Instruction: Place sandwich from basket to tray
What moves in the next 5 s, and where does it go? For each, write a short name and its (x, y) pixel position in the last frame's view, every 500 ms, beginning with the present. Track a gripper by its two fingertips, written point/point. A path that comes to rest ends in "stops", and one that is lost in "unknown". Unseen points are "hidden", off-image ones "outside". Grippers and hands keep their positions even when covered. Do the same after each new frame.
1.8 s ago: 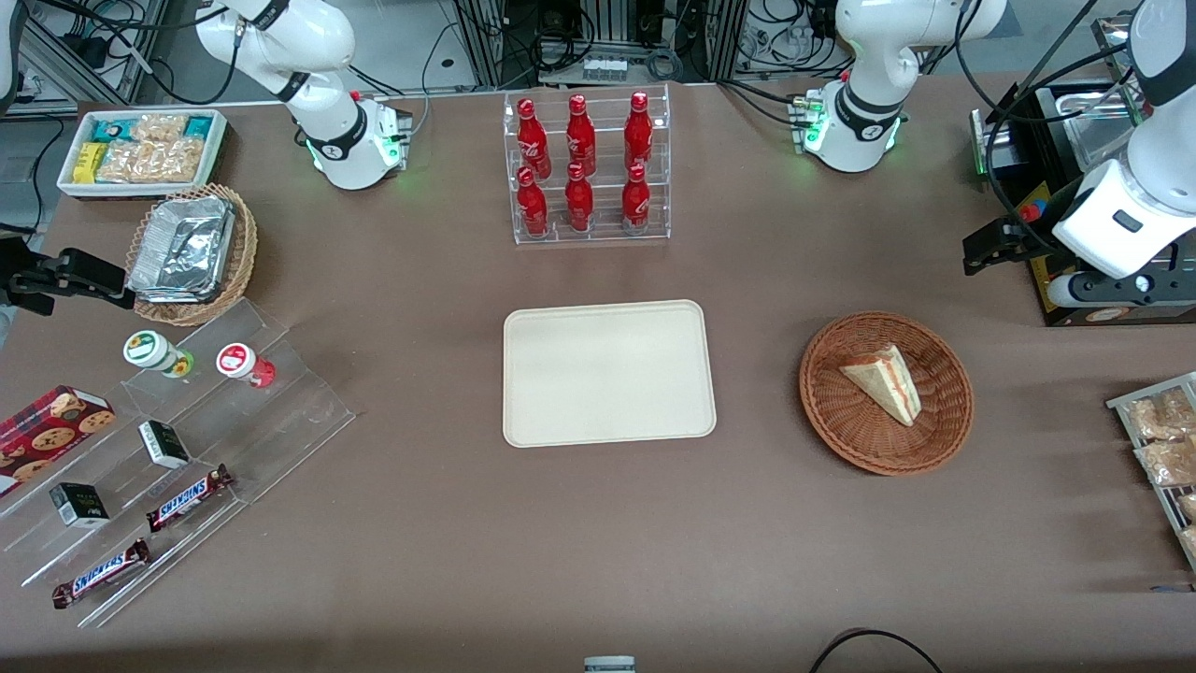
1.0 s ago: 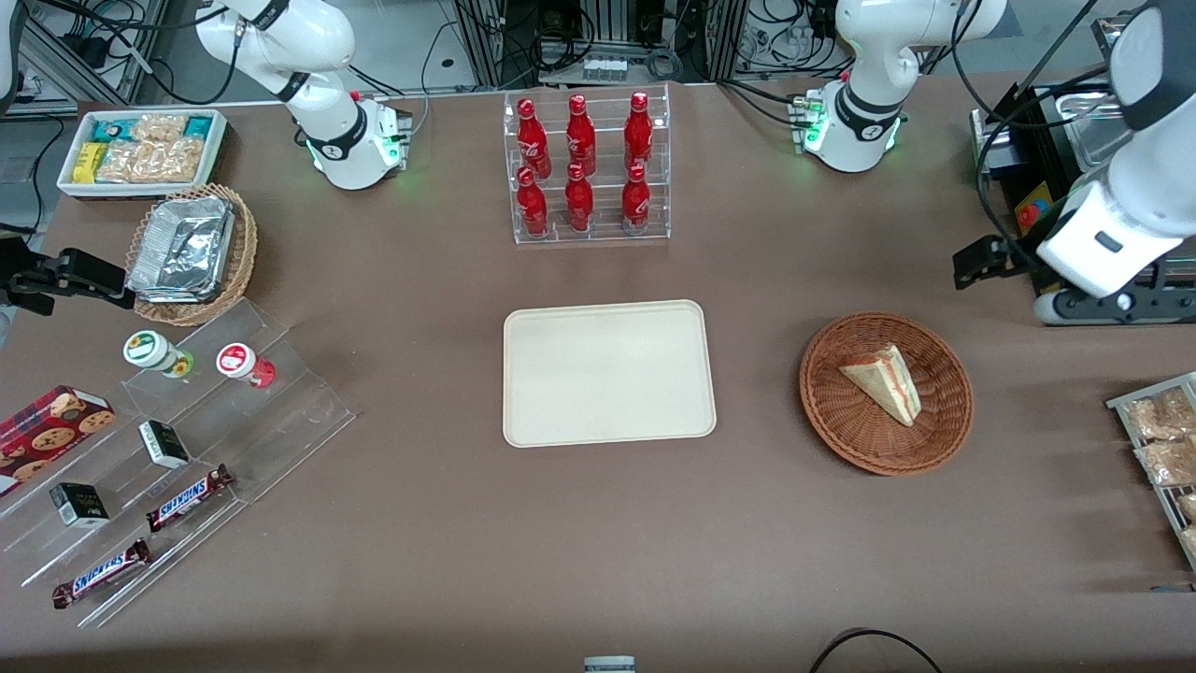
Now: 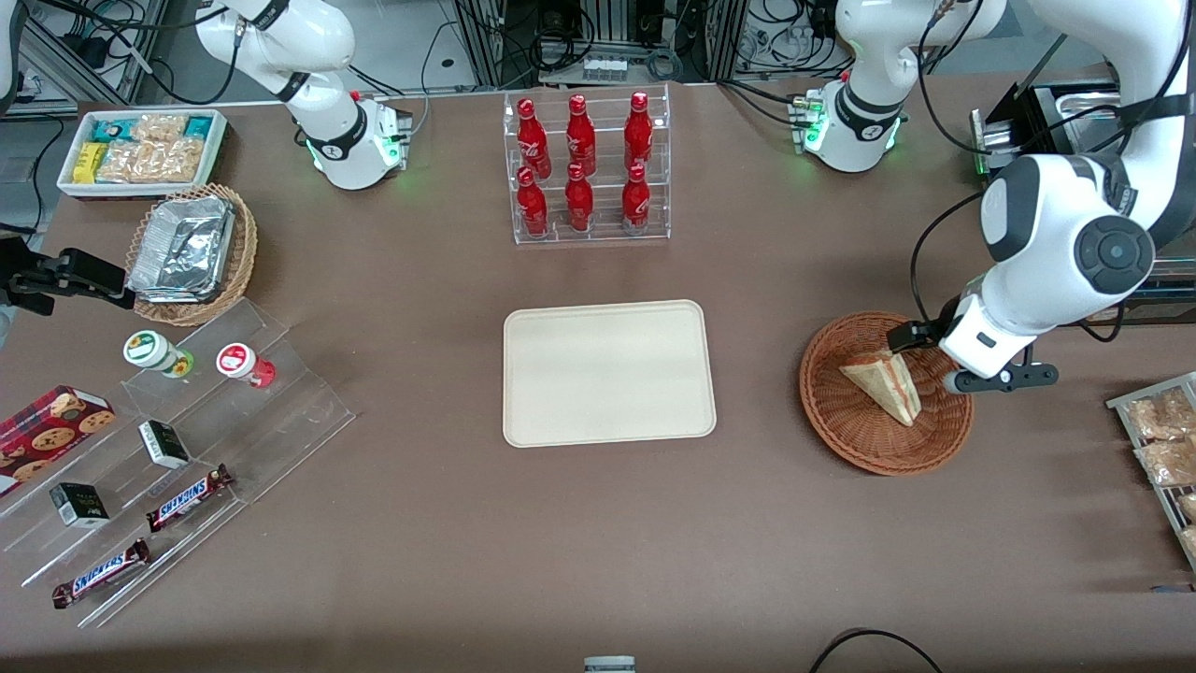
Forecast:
triangular sandwich: (886, 383) (886, 383) (886, 383) (886, 383) (886, 383) (886, 383) (888, 381) (847, 377) (793, 377) (722, 384) (673, 386)
gripper: (896, 348)/(953, 342) (893, 364)/(941, 338) (887, 378)/(925, 346) (880, 379)/(916, 346) (873, 379)/(907, 348) (873, 376)/(891, 358) (882, 366)/(890, 359) (869, 350)/(877, 347) (794, 349)/(802, 348) (715, 357)/(723, 356) (645, 359)/(654, 358)

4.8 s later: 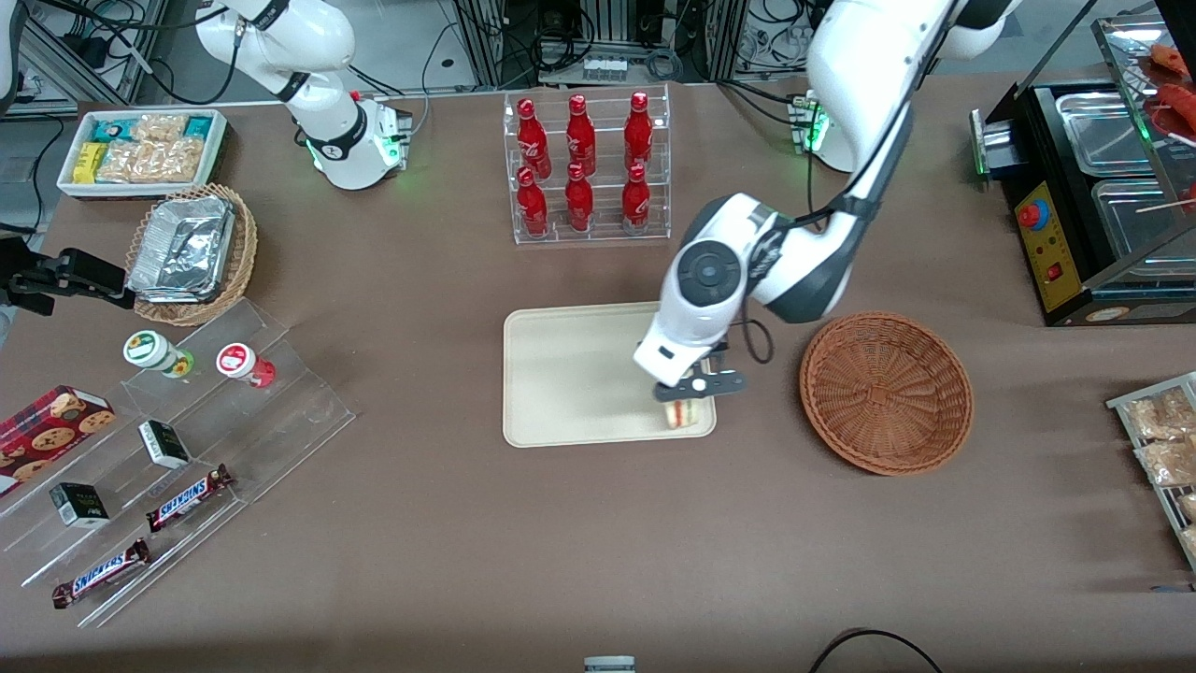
triangular sandwich: (680, 387) (661, 385) (642, 382) (623, 380) stops
gripper: (673, 362)/(681, 361) (619, 354)/(627, 353) (616, 359)/(624, 359) (616, 358)/(624, 357) (605, 359)/(635, 356) (592, 359)/(642, 354) (598, 346)/(654, 338) (629, 344)/(690, 341) (731, 350)/(798, 348) (798, 345)/(866, 341) (873, 317)/(942, 310)

